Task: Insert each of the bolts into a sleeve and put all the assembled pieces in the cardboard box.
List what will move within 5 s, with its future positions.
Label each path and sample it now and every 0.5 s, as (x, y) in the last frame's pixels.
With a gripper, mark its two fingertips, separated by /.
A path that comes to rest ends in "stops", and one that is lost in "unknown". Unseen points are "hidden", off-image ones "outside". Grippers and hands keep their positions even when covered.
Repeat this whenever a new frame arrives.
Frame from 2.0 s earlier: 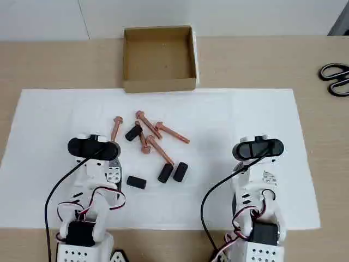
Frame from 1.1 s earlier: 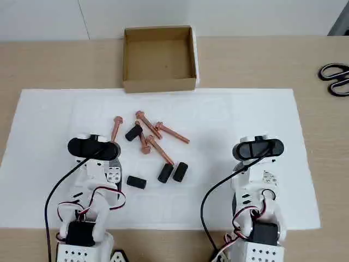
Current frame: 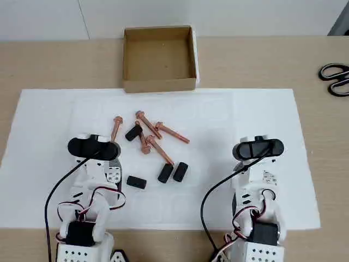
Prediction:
left gripper: (107, 145)/(112, 145) (107, 145)/(112, 145) (107, 145)/(112, 145) (107, 145)/(112, 145) (107, 145)/(112, 145) (107, 145)/(112, 145) (108, 145)/(113, 145) (107, 146)/(112, 146) (100, 145)/(105, 145) (104, 132)/(109, 132) (91, 133)/(95, 132)
right gripper: (243, 150)/(248, 149) (243, 150)/(248, 149) (243, 150)/(248, 149) (243, 150)/(248, 149) (243, 150)/(248, 149) (243, 150)/(248, 149) (243, 150)/(248, 149) (243, 150)/(248, 149) (243, 150)/(248, 150) (233, 150)/(238, 148) (211, 137)/(216, 136)

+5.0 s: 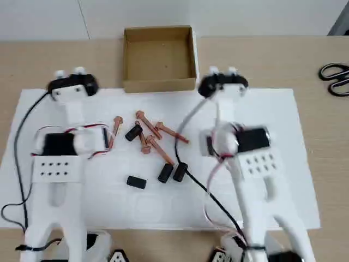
black sleeve: (181, 172) (181, 172) (181, 172) (181, 172) (181, 172) (182, 173) (184, 174) (184, 174) (189, 175) (203, 178) (208, 159)
left gripper: (91, 133)/(95, 132) (63, 141)/(68, 139) (63, 141)/(68, 139) (63, 141)/(68, 139) (63, 141)/(68, 139) (63, 141)/(68, 139) (63, 141)/(68, 139) (63, 141)/(68, 139) (63, 141)/(68, 139) (63, 141)/(68, 139) (80, 138)/(85, 137)
right gripper: (211, 137)/(216, 136) (190, 145)/(195, 145) (193, 159)/(198, 159) (177, 164)/(188, 165) (175, 168)/(190, 170) (175, 170)/(192, 172) (177, 171)/(193, 172) (178, 172)/(192, 173) (182, 173)/(195, 173) (197, 177)/(209, 175) (200, 159)/(213, 156)

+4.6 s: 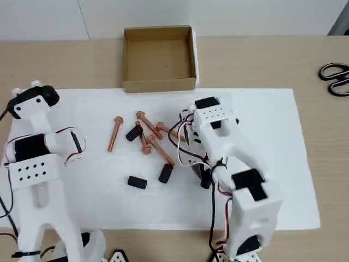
black sleeve: (207, 179) (209, 154) (222, 136) (232, 135) (230, 139) (228, 140) (228, 140) (228, 134) (227, 129) (213, 125) (193, 124)
copper bolt: (115, 134) (115, 134) (115, 134) (115, 134) (115, 134) (115, 134) (115, 134) hidden hidden hidden (140, 92)
left gripper: (63, 141)/(68, 139) (85, 137)/(89, 136) (98, 131)/(104, 131) (106, 128)/(116, 129) (116, 127)/(134, 132) (107, 126)/(124, 130) (110, 130)/(125, 134) (121, 114)/(133, 117) (132, 98)/(141, 101) (136, 84)/(145, 86) (136, 87)/(150, 90)
right gripper: (201, 178)/(213, 175) (200, 154)/(213, 151) (213, 134)/(226, 131) (225, 130)/(237, 128) (222, 134)/(235, 132) (221, 135)/(234, 133) (221, 135)/(234, 133) (220, 130)/(233, 127) (218, 124)/(231, 121) (203, 121)/(217, 116) (183, 122)/(196, 114)

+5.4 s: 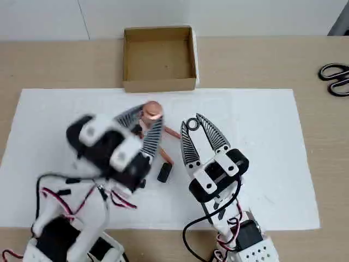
black sleeve: (193, 124) (190, 133) (192, 124) (185, 126) (179, 129) (176, 131) (188, 135) (201, 139) (211, 142) hidden hidden
copper bolt: (150, 116) (178, 121) (175, 117) (175, 119) (175, 121) (178, 124) (191, 129) (203, 134) (214, 139) (215, 141) hidden
left gripper: (146, 105)/(162, 115) (179, 108)/(192, 116) (172, 106)/(189, 112) (172, 109)/(188, 115) (172, 112)/(187, 118) (166, 112)/(180, 117) (136, 100)/(148, 104) (107, 88)/(116, 90) (80, 84)/(87, 85) (71, 104)/(75, 104) (68, 111)/(72, 111)
right gripper: (183, 121)/(197, 114) (182, 131)/(194, 123) (183, 121)/(196, 113) (177, 124)/(190, 116) (171, 128)/(184, 118) (168, 131)/(181, 121) (182, 134)/(195, 126) (195, 136)/(208, 130) (206, 138)/(219, 134) (204, 133)/(216, 129) (193, 107)/(205, 102)

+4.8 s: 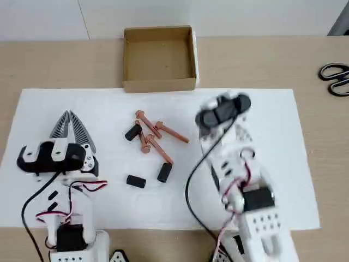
left gripper: (67, 110)/(71, 110) (69, 112)/(73, 112) (70, 114)/(74, 114) (71, 114)/(75, 114) (71, 114)/(74, 114) (71, 114)/(75, 114) (25, 128)/(28, 127) (15, 134)/(19, 133) stops
right gripper: (200, 122)/(212, 117) (184, 85)/(195, 81) (171, 56)/(181, 53) (168, 58)/(180, 54) (170, 58)/(185, 54) (156, 70)/(172, 65) (136, 106)/(153, 104) (120, 123)/(138, 124) (119, 128)/(136, 132) (122, 131)/(137, 136) (123, 132)/(135, 136)

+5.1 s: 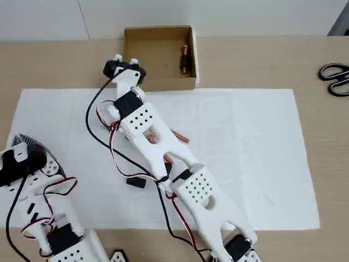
black sleeve: hidden hidden (131, 142) (129, 157) (128, 157) (128, 157) (128, 157) (127, 157) (127, 157) hidden hidden
left gripper: (16, 135)/(20, 134) (16, 135)/(20, 134) (16, 135)/(20, 134) (16, 136)/(20, 134) (18, 137)/(22, 136) (20, 139)/(23, 137) (20, 140)/(24, 138) (20, 140)/(24, 138) (20, 140)/(24, 138) (34, 140)/(38, 139) (57, 141)/(62, 140)
right gripper: (124, 133)/(134, 136) (130, 129)/(141, 132) (134, 125)/(145, 128) (131, 125)/(144, 129) (126, 135)/(141, 137) (121, 144)/(138, 146) (119, 154)/(136, 155) (119, 161)/(135, 161) (121, 159)/(135, 159) (134, 151)/(146, 151) (153, 139)/(165, 138)

